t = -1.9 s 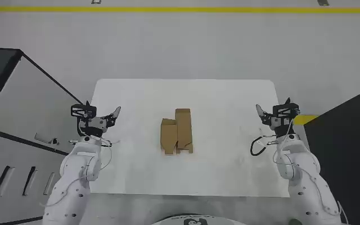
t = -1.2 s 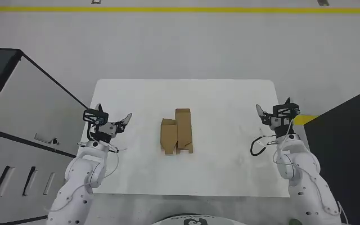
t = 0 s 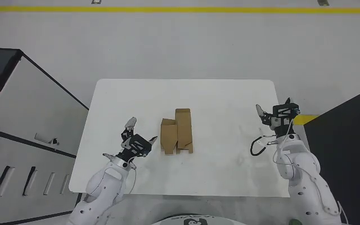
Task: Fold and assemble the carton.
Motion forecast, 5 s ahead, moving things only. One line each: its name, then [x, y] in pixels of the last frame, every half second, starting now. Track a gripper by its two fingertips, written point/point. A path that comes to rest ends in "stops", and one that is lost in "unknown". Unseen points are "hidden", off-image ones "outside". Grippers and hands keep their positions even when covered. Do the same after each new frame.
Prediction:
brown cardboard carton: [178, 133] [178, 133] [178, 133] [178, 133] [178, 133] [178, 132] [177, 130] [177, 129] [183, 130] [191, 132] [197, 134]
robot's left gripper: [131, 117]/[158, 137] [154, 125]/[167, 146] [167, 136]/[172, 157] [168, 138]/[173, 159] [168, 138]/[174, 159] [168, 138]/[173, 155] [169, 139]/[172, 151] [171, 141]/[171, 142] [177, 134]/[177, 134] [180, 135]/[180, 135] [184, 137]/[184, 137]

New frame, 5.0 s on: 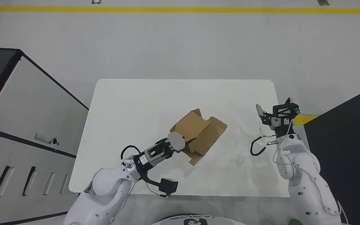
brown cardboard carton: [197, 134] [196, 136] [191, 136] [193, 141] [197, 125] [195, 121] [193, 115] [187, 113] [181, 112] [179, 118] [199, 140]
robot's left gripper: [184, 137]/[184, 137] [181, 136]/[181, 136] [171, 142]/[171, 142] [172, 146]/[172, 146] [175, 133]/[175, 133] [176, 130]/[176, 130] [173, 122]/[173, 122] [166, 118]/[166, 118] [155, 120]/[155, 120] [143, 124]/[144, 124] [174, 145]/[174, 145]

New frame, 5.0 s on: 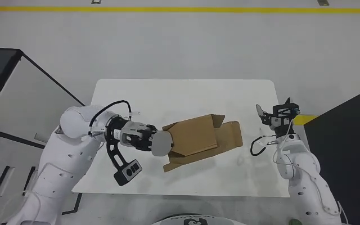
brown cardboard carton: [199, 140] [199, 132] [203, 141] [205, 142] [198, 120] [197, 117] [196, 118] [195, 119] [194, 119] [187, 122] [188, 125]
robot's left gripper: [174, 145]/[174, 145] [168, 138]/[168, 138] [176, 145]/[176, 145] [182, 146]/[182, 146] [177, 126]/[177, 126] [177, 124]/[177, 124] [177, 124]/[177, 124] [178, 127]/[178, 127] [178, 125]/[178, 125] [174, 127]/[174, 127] [174, 130]/[174, 130]
robot's right gripper: [254, 106]/[291, 101] [254, 106]/[291, 101] [254, 106]/[291, 101] [254, 106]/[291, 101] [254, 106]/[291, 101] [253, 106]/[290, 100] [247, 115]/[276, 100] [245, 124]/[267, 106] [244, 128]/[260, 112] [254, 131]/[256, 120] [252, 140]/[243, 135]

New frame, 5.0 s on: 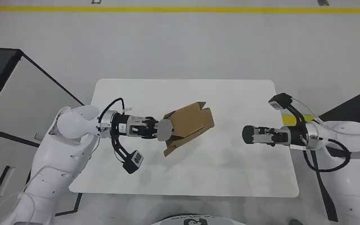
brown cardboard carton: [188, 125] [192, 130] [195, 135] [197, 136] [198, 137] [199, 139] [201, 140] [202, 140] [204, 140] [205, 139] [205, 137]
robot's left gripper: [174, 130]/[174, 130] [177, 134]/[177, 134] [180, 139]/[180, 139] [181, 140]/[181, 140] [182, 139]/[182, 139] [182, 139]/[182, 139] [184, 144]/[184, 144] [185, 145]/[185, 145] [186, 146]/[186, 145] [187, 148]/[188, 145] [175, 150]/[185, 137]
robot's right gripper: [252, 140]/[243, 135] [252, 137]/[239, 133] [249, 130]/[235, 128] [245, 126]/[225, 123] [234, 129]/[216, 127] [230, 132]/[214, 131] [224, 132]/[212, 132] [217, 133]/[208, 134] [209, 136]/[204, 136] [205, 134]/[204, 134] [205, 131]/[205, 131]

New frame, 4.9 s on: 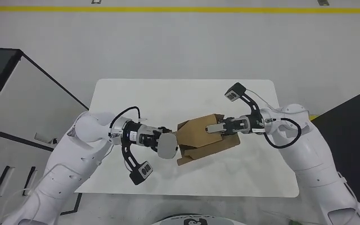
brown cardboard carton: [205, 137] [205, 138] [205, 138] [209, 135] [214, 129] [217, 126] [217, 126] [216, 125] [215, 124] [213, 124] [211, 120]
robot's left gripper: [175, 150]/[185, 136] [175, 151]/[188, 137] [183, 156]/[194, 139] [174, 148]/[185, 131] [171, 136]/[177, 125] [175, 118]/[175, 118] [170, 107]/[170, 107] [167, 107]/[167, 107] [167, 112]/[167, 113] [171, 115]/[171, 115] [178, 120]/[178, 120]
robot's right gripper: [205, 131]/[205, 131] [204, 130]/[204, 131] [202, 132]/[202, 132] [212, 128]/[211, 128] [221, 122]/[221, 123] [222, 117]/[222, 117] [222, 117]/[222, 117] [222, 117]/[222, 117] [222, 117]/[222, 117] [219, 119]/[219, 119] [218, 113]/[217, 113]

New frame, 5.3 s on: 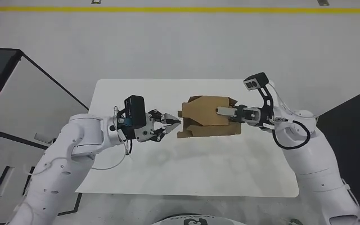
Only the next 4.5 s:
brown cardboard carton: [210, 116] [209, 113] [209, 111] [209, 111] [209, 112] [208, 113] [207, 111] [207, 108] [205, 105] [205, 104]
robot's left gripper: [182, 121]/[182, 122] [187, 123]/[187, 124] [191, 130]/[191, 131] [184, 117]/[184, 117] [188, 120]/[188, 121] [186, 117]/[186, 117] [190, 122]/[190, 122] [197, 124]/[197, 125] [199, 122]/[199, 122] [198, 120]/[198, 120]
robot's right gripper: [214, 112]/[214, 112] [212, 111]/[211, 111] [212, 105]/[212, 105] [213, 105]/[213, 105] [210, 108]/[210, 108] [210, 107]/[210, 107] [209, 105]/[209, 105] [209, 101]/[209, 101] stops

